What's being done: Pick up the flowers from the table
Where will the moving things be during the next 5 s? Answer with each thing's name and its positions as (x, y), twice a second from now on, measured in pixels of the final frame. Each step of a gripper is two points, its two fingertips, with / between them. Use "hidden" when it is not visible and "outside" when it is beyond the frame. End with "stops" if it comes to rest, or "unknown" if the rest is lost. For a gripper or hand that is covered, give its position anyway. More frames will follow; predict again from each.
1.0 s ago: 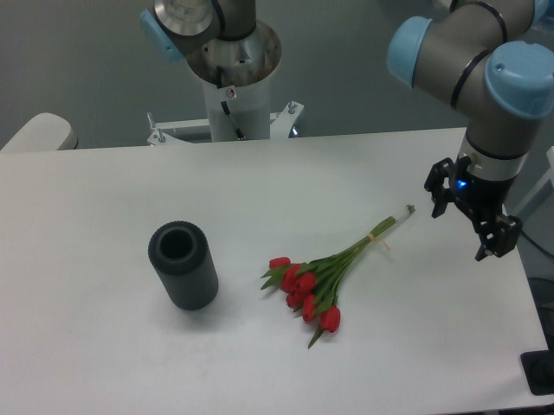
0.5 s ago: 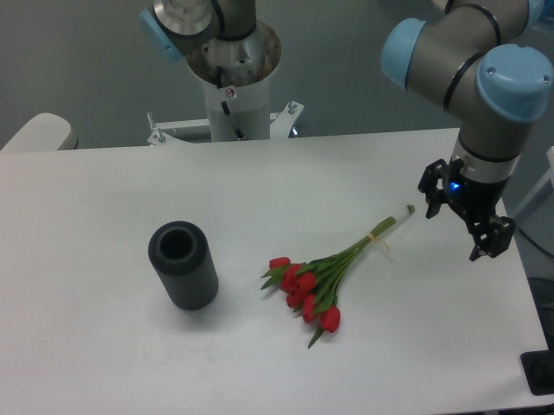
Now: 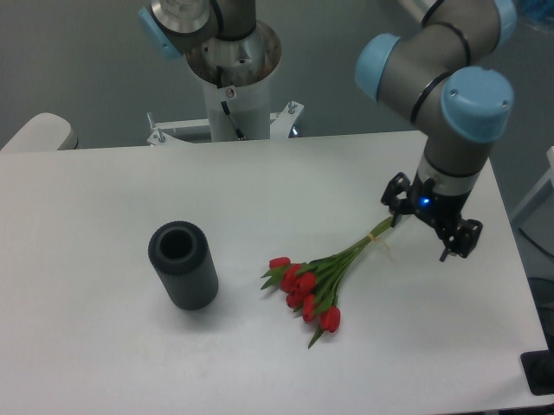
bouquet of red tulips: (327, 273) (327, 273) (327, 273) (327, 273) (327, 274) (327, 274) (329, 276) (331, 298) (333, 316) (364, 296) (381, 283)
gripper: (441, 257)/(396, 225) (398, 266)/(354, 242) (377, 266)/(337, 241) (365, 264)/(328, 238) (357, 268)/(322, 242) (350, 269)/(333, 256) (350, 269)/(339, 261) (356, 289)/(346, 281) (361, 307)/(349, 299) (386, 296)/(371, 288) (397, 287)/(382, 279)

